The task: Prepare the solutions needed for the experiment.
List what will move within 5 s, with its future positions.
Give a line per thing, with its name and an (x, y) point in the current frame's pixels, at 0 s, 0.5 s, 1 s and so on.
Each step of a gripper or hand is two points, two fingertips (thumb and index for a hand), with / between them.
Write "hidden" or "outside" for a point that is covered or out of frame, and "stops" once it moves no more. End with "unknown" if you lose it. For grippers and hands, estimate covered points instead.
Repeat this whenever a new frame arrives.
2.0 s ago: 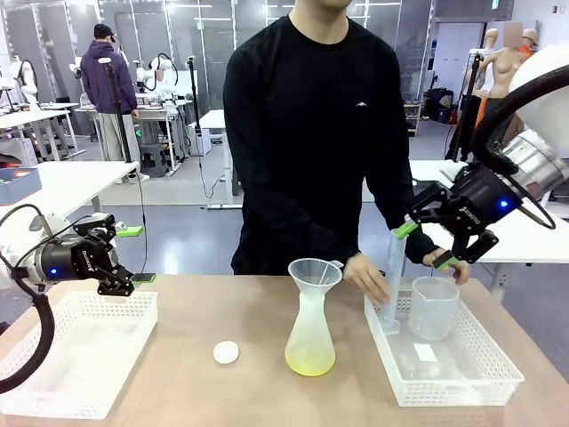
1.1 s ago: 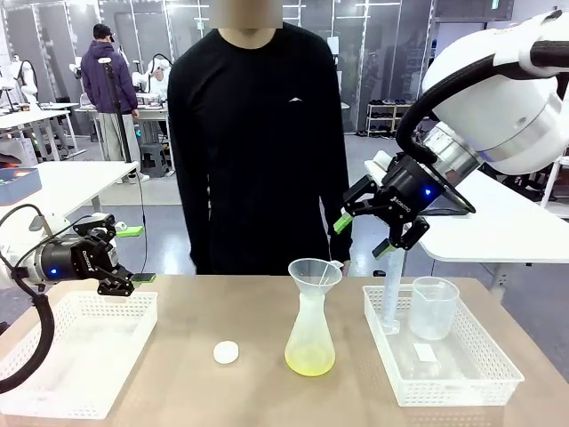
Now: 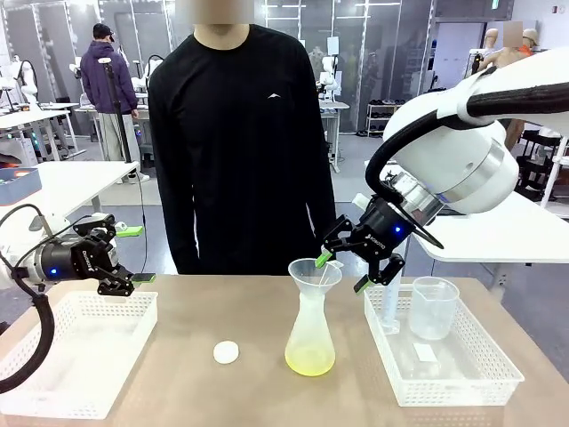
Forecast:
clear plastic funnel: (315, 281) (315, 281) (314, 281) (312, 279) (314, 276) (318, 261) (323, 248) (328, 236) (387, 258) (414, 284) (434, 309)
hand on the right: outside outside outside outside outside outside outside (325, 273)/(331, 278) (320, 273)/(328, 278) (311, 279)/(335, 291) (302, 285)/(335, 304)
robot's right gripper: (354, 291)/(318, 266) (345, 295)/(318, 275) (332, 292)/(322, 285) (327, 291)/(325, 289) (328, 288)/(327, 288) (333, 272)/(332, 271) (337, 258)/(336, 257) (346, 247)/(345, 246) (412, 273)/(410, 272) (465, 302)/(464, 301) (458, 323)/(457, 322)

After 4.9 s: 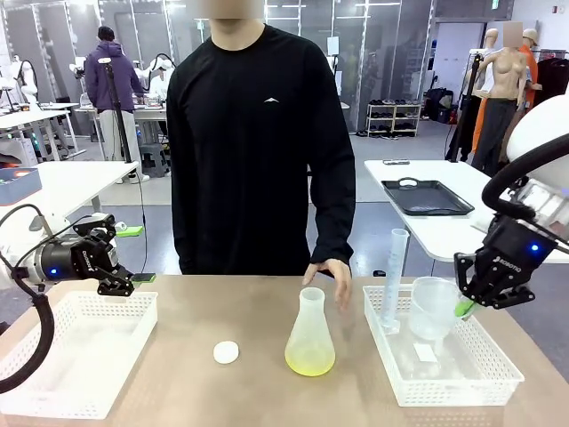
clear plastic funnel: (436, 305) (428, 322) (433, 359) stops
conical flask with yellow liquid: (310, 337) (310, 331) (286, 290) (280, 288) (286, 286) (288, 281) (286, 277) (270, 273) (268, 268) (272, 270) (272, 273)
white screw cap: (226, 352) (226, 352) (226, 352) (226, 352) (228, 346) (238, 313) (250, 278) (271, 230) (268, 224) (272, 228) (272, 231)
hand on the left: outside outside outside outside (198, 269)/(196, 277) (222, 272)/(227, 278) (246, 266)/(256, 269) (266, 225)/(276, 223) (265, 219)/(279, 216) (259, 218)/(267, 216) (257, 220)/(261, 221)
hand on the right: (304, 283)/(340, 302) (294, 293)/(317, 308) (272, 252)/(289, 268) (272, 247)/(283, 265) (278, 237)/(280, 261) (283, 233)/(287, 257) (286, 230)/(289, 251) (277, 226)/(273, 246) (275, 222)/(270, 239) (279, 223)/(277, 242) (280, 226)/(279, 245)
robot's right gripper: (460, 318)/(459, 318) (453, 329)/(446, 326) (458, 331)/(436, 320) (458, 331)/(436, 320) (458, 331)/(436, 320) (435, 310)/(415, 297) (384, 265)/(373, 248) (373, 268)/(370, 248) (370, 265)/(370, 243) stops

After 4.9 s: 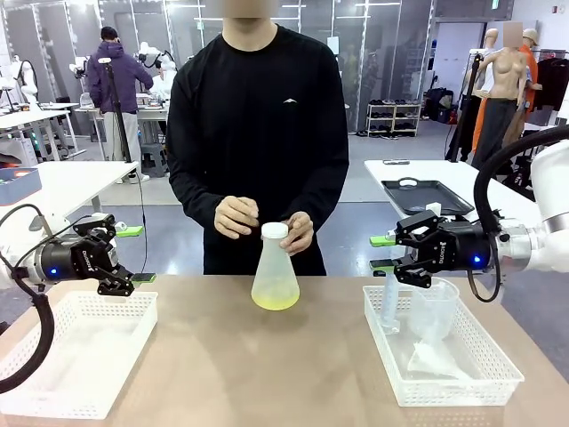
conical flask with yellow liquid: (275, 272) (261, 274) (260, 288) (254, 323) (252, 337) stops
white screw cap: (275, 230) (260, 234) (260, 249) (254, 283) (250, 296) stops
hand on the left: (255, 218)/(258, 215) (266, 226)/(274, 243) (272, 243)/(264, 260) (269, 277)/(256, 294) (246, 263)/(237, 274) (210, 262)/(204, 269) outside outside outside (353, 285)/(352, 297) (407, 340)/(413, 353)
hand on the right: (283, 225)/(282, 245) (271, 229)/(269, 245) (269, 237)/(290, 274) (310, 251)/(319, 264) (327, 266)/(333, 269) (323, 269)/(324, 273) (319, 265)/(320, 270) (322, 259)/(323, 264) (336, 249)/(334, 257) (356, 245)/(358, 255) (370, 250)/(380, 260)
robot's left gripper: (142, 235)/(154, 277) (142, 235)/(154, 277) (142, 235)/(154, 277) (142, 235)/(154, 277) (142, 235)/(154, 277) (142, 235)/(154, 277) (142, 235)/(154, 277) (143, 235)/(155, 276) (156, 239)/(177, 260) (159, 257)/(182, 258) (160, 257)/(183, 258)

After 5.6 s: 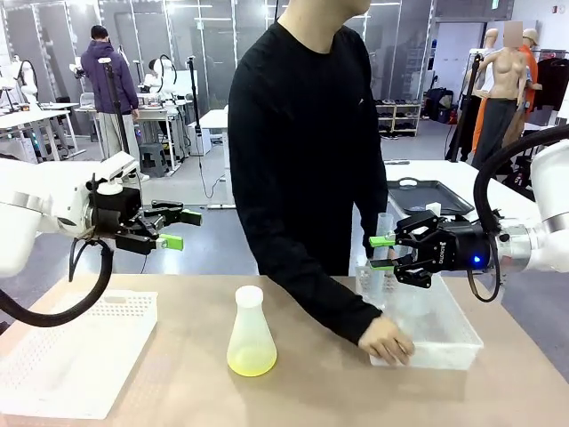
clear plastic funnel: (414, 327) (392, 270) (413, 209) (422, 194) (429, 190) (433, 193) (435, 194) stops
white perforated basket: (416, 316) (392, 262) (403, 203) (415, 190) (422, 187) (427, 189) (429, 190) stops
clear graduated cylinder: (380, 262) (369, 224) (374, 175) (391, 164) (400, 161) (405, 165) stops
clear plastic beaker: (414, 286) (398, 243) (401, 193) (414, 178) (421, 174) (426, 179) stops
hand on the left: (407, 340)/(413, 353) (382, 270)/(387, 281) (412, 209)/(415, 215) (421, 192)/(424, 197) (428, 186)/(431, 192) (432, 189)/(436, 196) (435, 189)/(439, 197) (436, 189)/(442, 196) (439, 189)/(449, 194) (444, 187)/(450, 193) (446, 188)/(451, 195)
hand on the right: (375, 251)/(386, 262) (373, 227)/(383, 237) (377, 180)/(383, 185) (390, 168)/(397, 172) (400, 165)/(407, 170) (407, 170)/(414, 174) (410, 172)/(417, 176) (410, 172)/(417, 176) (410, 172)/(417, 176) (411, 172)/(418, 176) (414, 172)/(422, 176)
robot's left gripper: (184, 244)/(201, 220) (183, 241)/(201, 219) (220, 256)/(240, 230) (232, 261)/(253, 236) (231, 259)/(252, 234) (226, 271)/(250, 245) (223, 293)/(253, 269) (227, 302)/(257, 279) (230, 305)/(260, 283) (235, 313)/(265, 291) (241, 316)/(271, 295)

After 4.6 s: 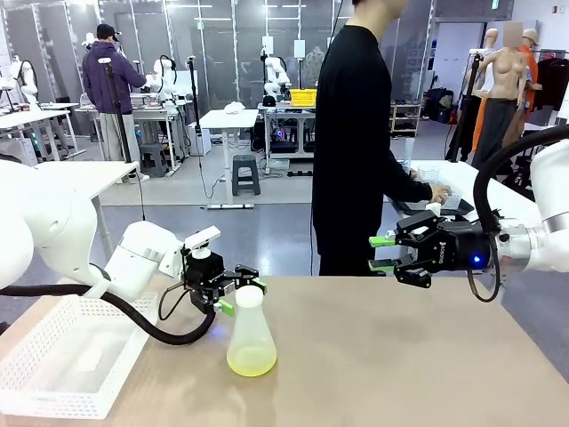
conical flask with yellow liquid: (252, 337) (252, 337) (252, 337) (252, 337) (251, 336) (251, 327) (235, 304) (206, 275) (168, 252) (90, 260) (53, 275)
white screw cap: (249, 296) (249, 296) (249, 296) (249, 296) (247, 294) (248, 284) (231, 259) (201, 227) (159, 202) (72, 210) (30, 227)
robot's left gripper: (235, 313)/(265, 292) (243, 317)/(273, 296) (245, 322)/(277, 301) (249, 325)/(274, 309) (260, 321)/(268, 317) (262, 317)/(270, 312) (267, 285)/(276, 280) (242, 241)/(251, 236) (179, 225)/(188, 219) (94, 226)/(102, 218) (55, 244)/(62, 237)

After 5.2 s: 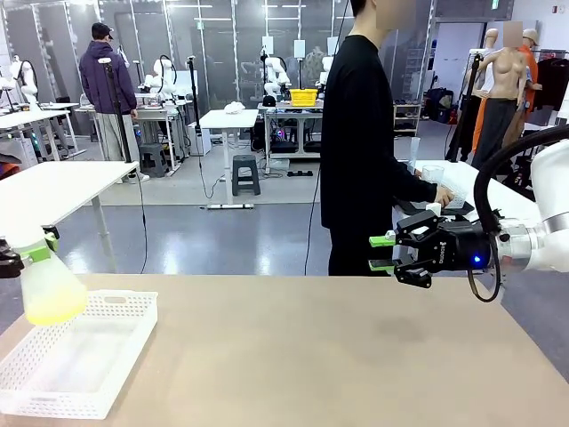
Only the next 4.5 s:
conical flask with yellow liquid: (49, 283) (67, 303) (78, 313) (89, 322) (95, 326) stops
white screw cap: (25, 237) (46, 261) (61, 271) (76, 281) (84, 286) stops
robot's left gripper: (57, 254)/(64, 247) (73, 276)/(79, 269) (90, 294)/(96, 286) (100, 304)/(108, 294) (91, 312)/(111, 288) (76, 316)/(99, 288) (72, 315)/(96, 287) (72, 315)/(96, 287) (68, 314)/(92, 286) (28, 303)/(55, 280)

